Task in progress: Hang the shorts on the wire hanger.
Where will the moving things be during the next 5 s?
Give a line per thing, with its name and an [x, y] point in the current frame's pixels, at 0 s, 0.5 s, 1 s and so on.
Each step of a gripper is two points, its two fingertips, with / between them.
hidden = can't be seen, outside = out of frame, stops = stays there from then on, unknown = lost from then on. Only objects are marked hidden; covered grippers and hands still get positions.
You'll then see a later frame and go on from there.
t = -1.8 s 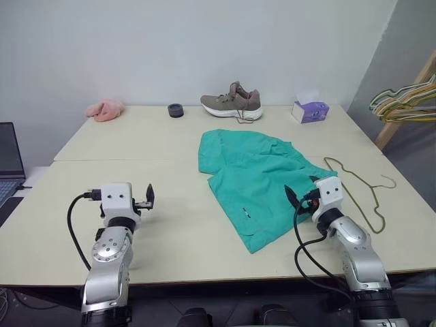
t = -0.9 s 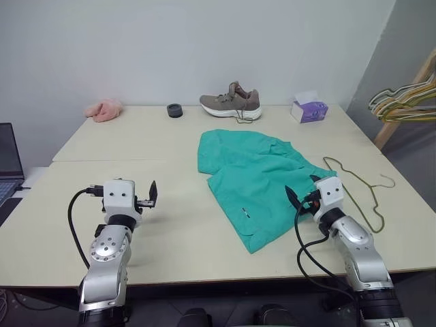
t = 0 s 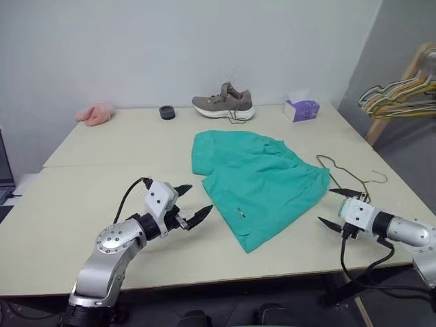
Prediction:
turquoise shorts: [252, 183] [241, 183] [233, 183] [220, 182] [213, 180] [217, 182] [217, 181] [214, 170] [208, 184] [213, 209] [216, 225]
olive green wire hanger: [353, 187] [338, 182] [333, 181] [336, 181] [337, 181] [337, 181] [337, 181] [338, 181] [341, 180] [349, 184] [351, 185]
left gripper: [193, 185]/[213, 204] [194, 183]/[213, 203] [192, 191]/[207, 215] [200, 213]/[213, 239] [198, 234]/[207, 250] [180, 231]/[184, 237] [164, 213]/[168, 217] [155, 193]/[157, 197] [140, 238]/[142, 242] [138, 271]/[140, 276] [143, 277]/[144, 297]
right gripper: [317, 217]/[328, 190] [294, 211]/[295, 189] [270, 211]/[265, 191] [243, 207]/[235, 191] [234, 203]/[226, 190] [243, 220]/[238, 201] [257, 218]/[254, 197] [263, 188]/[262, 179] [264, 201]/[263, 197] [280, 239]/[279, 236] [282, 267]/[273, 242]

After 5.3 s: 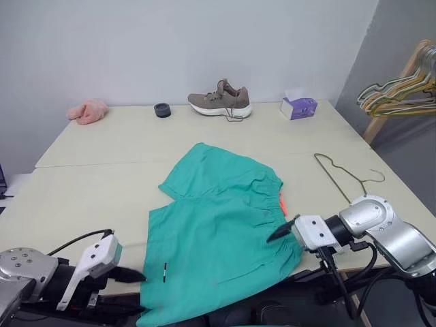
turquoise shorts: [217, 234] [216, 234] [209, 236] stops
olive green wire hanger: [351, 185] [348, 185] [335, 181] [325, 179] [288, 164] [225, 165] [212, 168] [214, 173] [219, 187] [223, 198] [252, 200]
left gripper: [146, 278]/[146, 309] [186, 190]/[193, 216] [216, 165]/[223, 191] [209, 161]/[216, 186] [167, 154]/[180, 172] [162, 190]/[169, 204] [170, 208]/[174, 219] [172, 215]/[176, 219] [170, 215]/[173, 219] [172, 218]/[175, 222] [169, 208]/[172, 214]
right gripper: [281, 281]/[266, 241] [299, 199]/[312, 178] [340, 197]/[353, 188] [340, 194]/[344, 191] [313, 174]/[315, 171] [265, 160]/[264, 157] [253, 159]/[251, 156] [253, 179]/[253, 159] [267, 215]/[264, 182] [262, 218]/[262, 206] [281, 227]/[282, 223]

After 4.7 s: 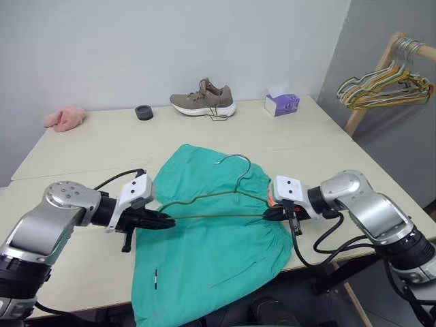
turquoise shorts: [206, 235] [206, 235] [204, 235] [200, 236] [197, 236] [194, 236] [193, 234] [189, 234] [185, 237] [182, 240] [180, 241]
olive green wire hanger: [223, 202] [271, 199] [304, 207] [305, 212] [293, 209] [282, 204] [264, 189] [243, 185] [225, 191] [216, 195] [217, 185]
left gripper: [173, 219]/[176, 223] [166, 202]/[170, 208] [166, 185]/[173, 203] [166, 177]/[175, 202] [162, 173]/[173, 198] [163, 170]/[175, 195] [162, 165]/[175, 187] [165, 163]/[174, 189] [172, 175]/[176, 203] [176, 195]/[181, 210] [178, 198]/[182, 202]
right gripper: [262, 217]/[263, 213] [293, 233]/[295, 229] [316, 249]/[317, 246] [320, 254]/[322, 250] [313, 251]/[315, 248] [296, 244]/[298, 241] [276, 227]/[278, 224] [268, 216]/[270, 213] [261, 212]/[263, 209] [256, 208]/[258, 205] [272, 224]/[275, 209]

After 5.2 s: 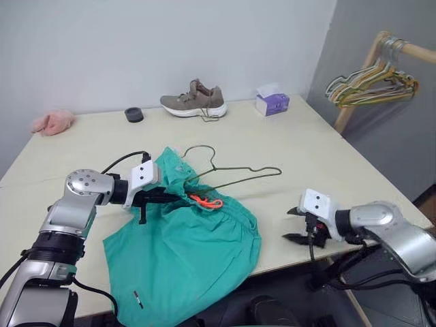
turquoise shorts: [179, 240] [179, 240] [187, 231] [190, 231] [193, 231] [195, 231] [200, 228] [208, 232] stops
olive green wire hanger: [218, 177] [217, 175] [207, 158] [198, 145] [194, 141] [196, 146] [198, 149] [196, 166] [194, 170] [192, 178] [196, 183]
left gripper: [178, 195]/[182, 198] [178, 194]/[181, 198] [172, 185]/[175, 188] [163, 181]/[166, 184] [158, 181]/[161, 184] [160, 185]/[163, 188] [162, 189]/[165, 191] [151, 202]/[153, 204] [146, 203]/[149, 206] [141, 204]/[144, 207] [145, 205]/[148, 208]
right gripper: [282, 236]/[287, 213] [243, 245]/[258, 226] [260, 213]/[262, 210] [255, 207]/[261, 199] [247, 199]/[258, 186] [246, 190]/[253, 183] [253, 179]/[255, 176] [260, 179]/[262, 176] [259, 176]/[261, 173] [256, 179]/[258, 176] [250, 187]/[252, 184]

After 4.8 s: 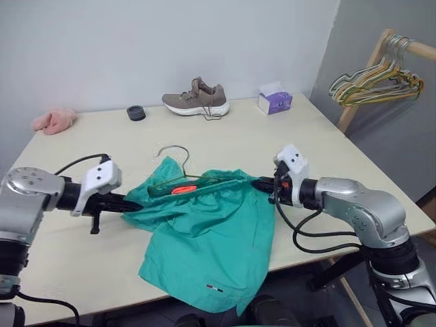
turquoise shorts: [207, 232] [208, 234] [209, 237] [211, 238] [275, 221] [340, 204] [402, 187] [414, 193] [414, 191] [411, 185] [417, 222]
olive green wire hanger: [193, 181] [200, 186] [207, 191] [218, 190] hidden hidden hidden hidden hidden hidden hidden
left gripper: [141, 204]/[144, 208] [152, 205]/[155, 209] [163, 206]/[166, 209] [166, 189]/[171, 205] [201, 171]/[207, 194] [237, 153]/[244, 182] [275, 133]/[282, 168] [302, 105]/[314, 143] [313, 112]/[327, 149] [313, 112]/[326, 149] [209, 149]/[234, 166]
right gripper: [251, 183]/[253, 181] [249, 193]/[251, 190] [248, 202]/[250, 200] [250, 208]/[252, 205] outside outside outside outside outside outside outside

